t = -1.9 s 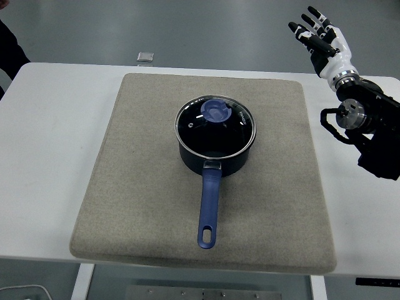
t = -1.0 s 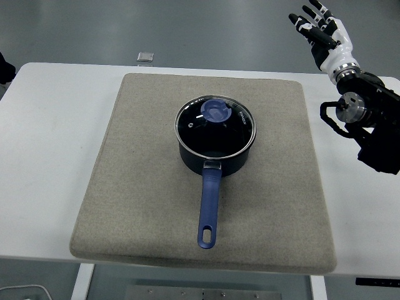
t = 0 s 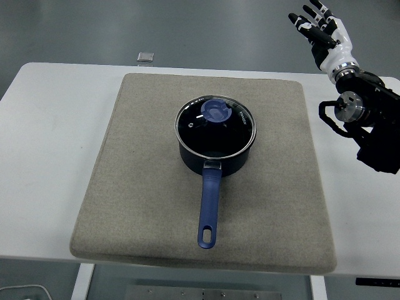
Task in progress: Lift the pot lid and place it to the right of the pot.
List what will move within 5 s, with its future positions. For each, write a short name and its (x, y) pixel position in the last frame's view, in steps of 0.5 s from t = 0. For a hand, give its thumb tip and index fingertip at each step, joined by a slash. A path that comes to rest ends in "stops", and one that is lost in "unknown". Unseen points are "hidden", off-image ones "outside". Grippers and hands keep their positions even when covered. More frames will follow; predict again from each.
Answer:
white and black robot hand: (290, 16)/(311, 0) (295, 11)/(311, 0) outside outside outside (210, 56)/(160, 18) (203, 89)/(149, 55) (206, 109)/(156, 81) (214, 121)/(165, 99) (222, 125)/(172, 107) (227, 126)/(177, 110)

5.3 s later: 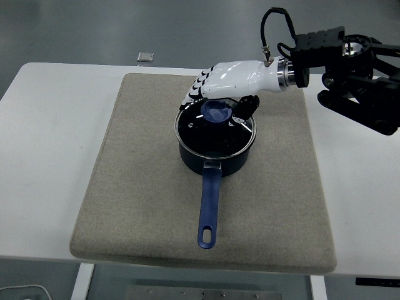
glass lid with blue knob: (215, 127) (215, 127) (215, 127) (215, 127) (215, 127) (215, 127) (214, 127) (213, 127) (212, 124) (212, 108) (231, 84)
white and black robot hand: (229, 124)/(181, 109) (231, 122)/(182, 106) (231, 122)/(182, 106) (226, 127)/(178, 111) (228, 124)/(183, 108) (228, 124)/(187, 109) (228, 125)/(191, 111) (227, 125)/(194, 113) (226, 122)/(193, 110) (226, 106)/(194, 97) (241, 83)/(215, 74)

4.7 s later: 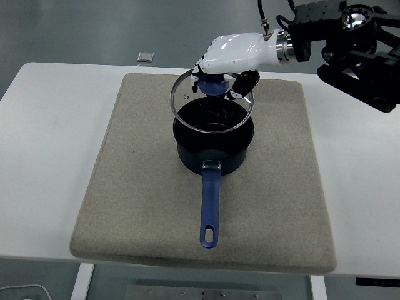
glass lid with blue knob: (212, 100) (241, 75) (264, 68) (271, 89) (279, 101) (280, 108) (279, 115) (277, 119) (272, 120) stops
white and black robot hand: (226, 98)/(195, 91) (250, 75)/(225, 65) (268, 68)/(249, 57) (275, 89)/(256, 79) (283, 101)/(265, 91) (284, 108)/(266, 98) (283, 115)/(264, 105) (280, 119)/(263, 109) (277, 118)/(256, 102) (280, 118)/(252, 93) (296, 83)/(265, 54)

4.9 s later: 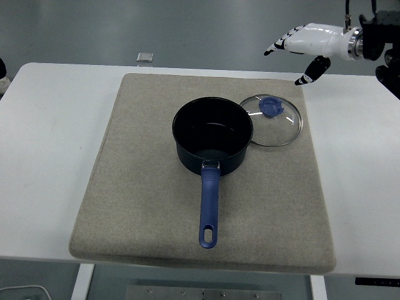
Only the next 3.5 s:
white and black robot hand: (296, 83)/(265, 54) outside outside outside (292, 0)/(311, 0) stops

